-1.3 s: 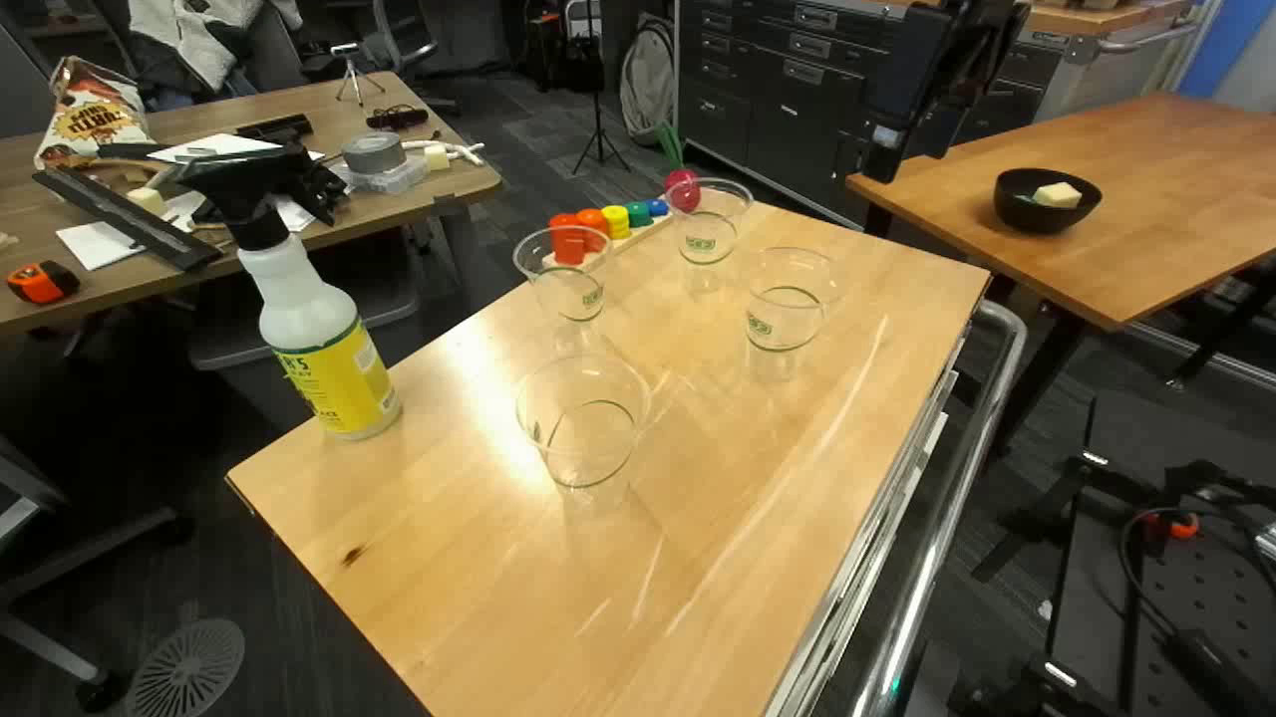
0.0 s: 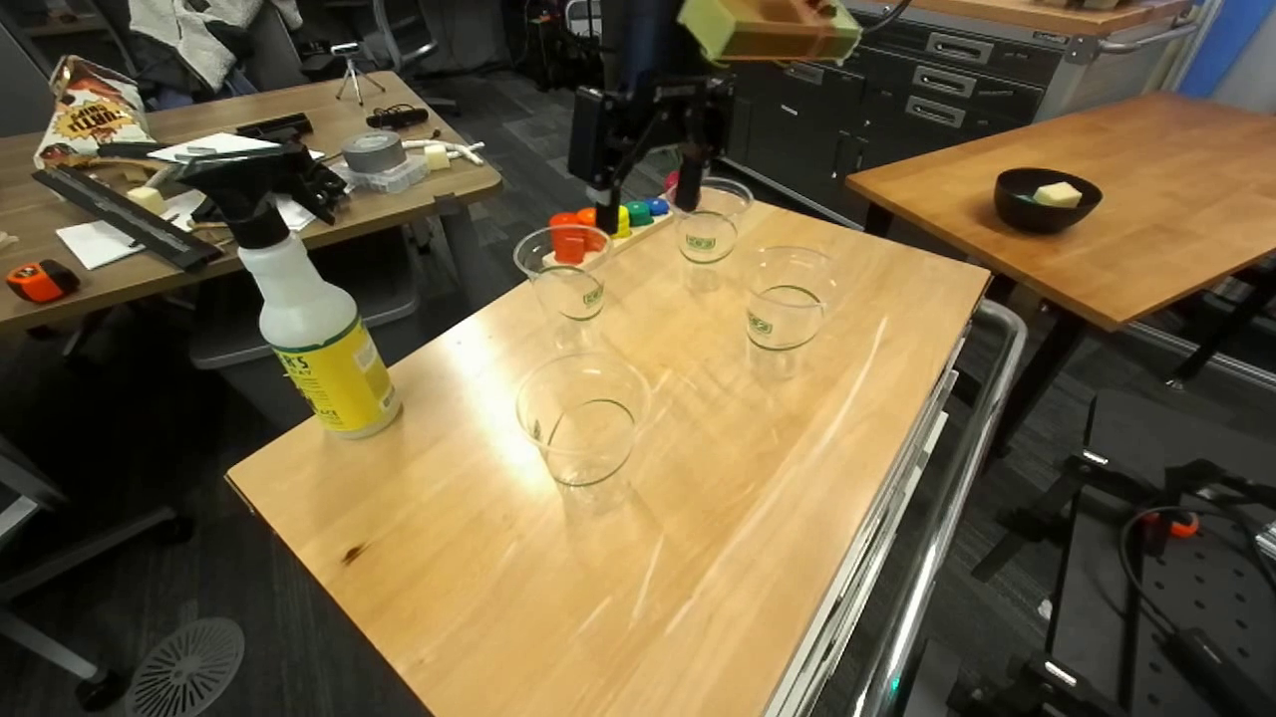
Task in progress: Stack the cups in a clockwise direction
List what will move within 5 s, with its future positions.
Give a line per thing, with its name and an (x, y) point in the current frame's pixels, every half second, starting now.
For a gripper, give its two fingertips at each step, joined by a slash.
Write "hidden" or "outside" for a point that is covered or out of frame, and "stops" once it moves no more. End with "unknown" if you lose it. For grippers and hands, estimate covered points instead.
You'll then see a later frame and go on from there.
clear plastic cup: (570, 287) (570, 288) (569, 288) (569, 278) (571, 226) (574, 174) (618, 152) (673, 138) (728, 123) (737, 165) (738, 214)
clear plastic cup: (706, 233) (706, 233) (706, 233) (706, 233) (706, 233) (706, 233) (706, 233) (706, 233) (706, 233) (719, 232) (734, 231)
gripper: (682, 213)/(611, 236) (619, 232)/(543, 242) (596, 235)/(556, 240) (598, 246)/(592, 247) (614, 253)/(608, 254) (601, 157)/(595, 155) (670, 70)/(664, 66) outside (781, 55)/(775, 53) (778, 174)/(773, 174) (771, 167)/(754, 165)

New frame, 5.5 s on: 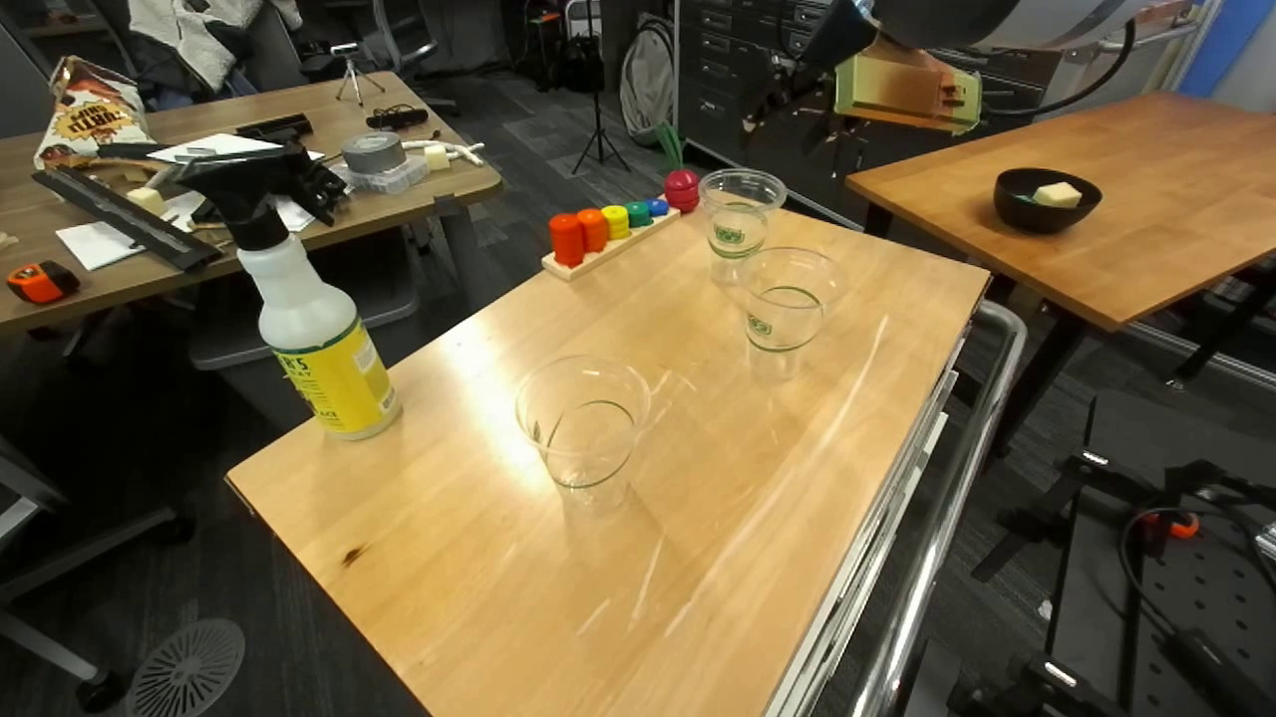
clear plastic cup: (736, 221) (736, 221) (736, 221) (735, 220) (733, 219) (732, 217) (736, 188) (772, 109) (821, 85) (834, 113) (826, 163)
clear plastic cup: (734, 231) (734, 231) (734, 231) (733, 230) (731, 227) (730, 225) (734, 196) (770, 118) (817, 95) (831, 123) (823, 173)
gripper: (798, 156)/(741, 150) (804, 179)/(738, 182) (802, 148)/(732, 157) (814, 185)/(747, 201) (786, 213)/(754, 218) (768, 203)/(762, 203) (770, 196)/(764, 195) (814, 101)/(807, 97) (900, 41)/(894, 34) (875, 132)/(870, 127) (846, 189)/(840, 186)

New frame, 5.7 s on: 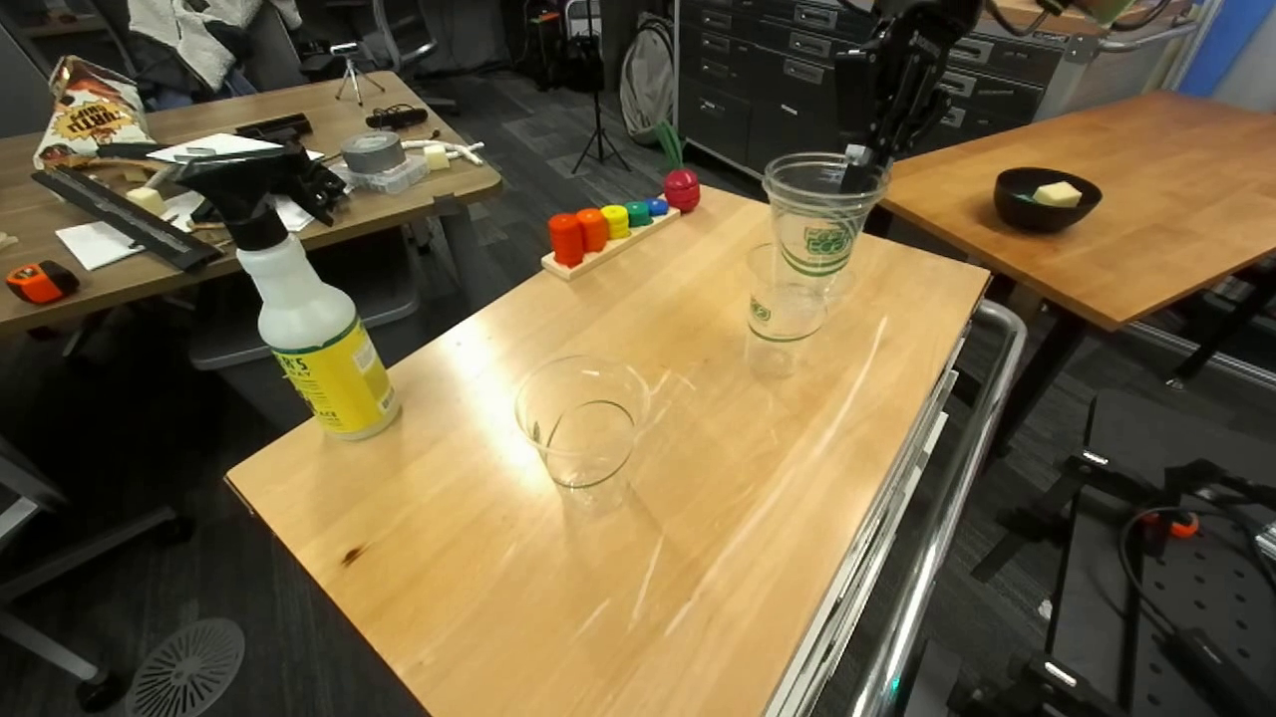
clear plastic cup: (815, 229) (797, 292) (795, 297) (794, 295) (787, 289) (776, 280) (765, 271) (713, 249) (643, 243) (622, 288) (600, 333)
clear plastic cup: (813, 239) (795, 301) (794, 305) (792, 303) (785, 297) (774, 288) (763, 279) (711, 257) (643, 253) (622, 298) (600, 342)
clear plastic cup: (786, 311) (791, 313) (792, 313) (790, 312) (784, 307) (774, 298) (763, 289) (711, 268) (642, 265) (621, 310) (600, 354)
gripper: (859, 206)/(853, 205) (876, 230)/(845, 227) (886, 227)/(834, 231) (849, 251)/(795, 262) (818, 266)/(794, 271) (812, 263)/(806, 264) (816, 266)/(811, 267) (750, 227)/(745, 228) (664, 208)/(658, 209) (634, 232)/(627, 234) (631, 288)/(625, 291)

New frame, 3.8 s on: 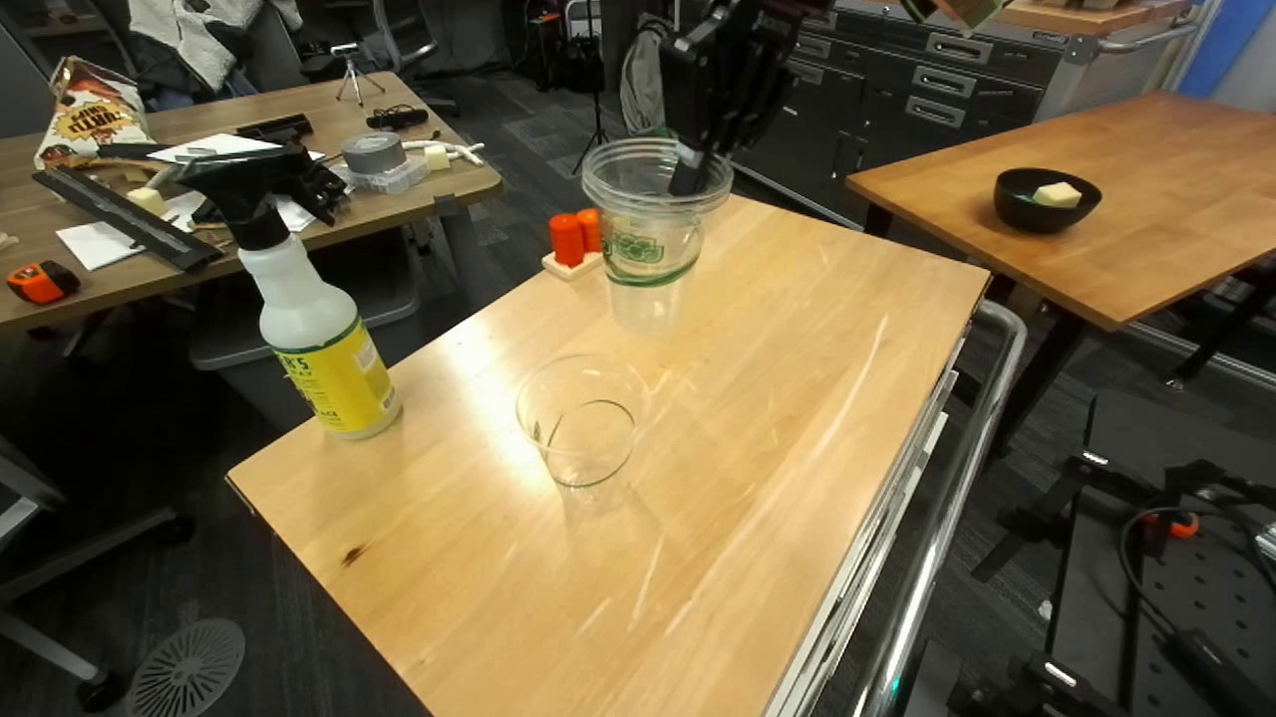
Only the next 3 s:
clear plastic cup: (652, 225) (630, 270) (609, 315) (589, 363) (572, 420) stops
clear plastic cup: (652, 235) (630, 280) (609, 325) (589, 373) (574, 428) stops
clear plastic cup: (650, 247) (629, 292) (608, 337) (589, 384) (574, 438) stops
gripper: (691, 204)/(685, 205) (643, 223)/(637, 224) (629, 261)/(623, 263) (639, 333)/(633, 337) (654, 350)/(616, 372) (682, 290)/(613, 336) (776, 154)/(704, 201)

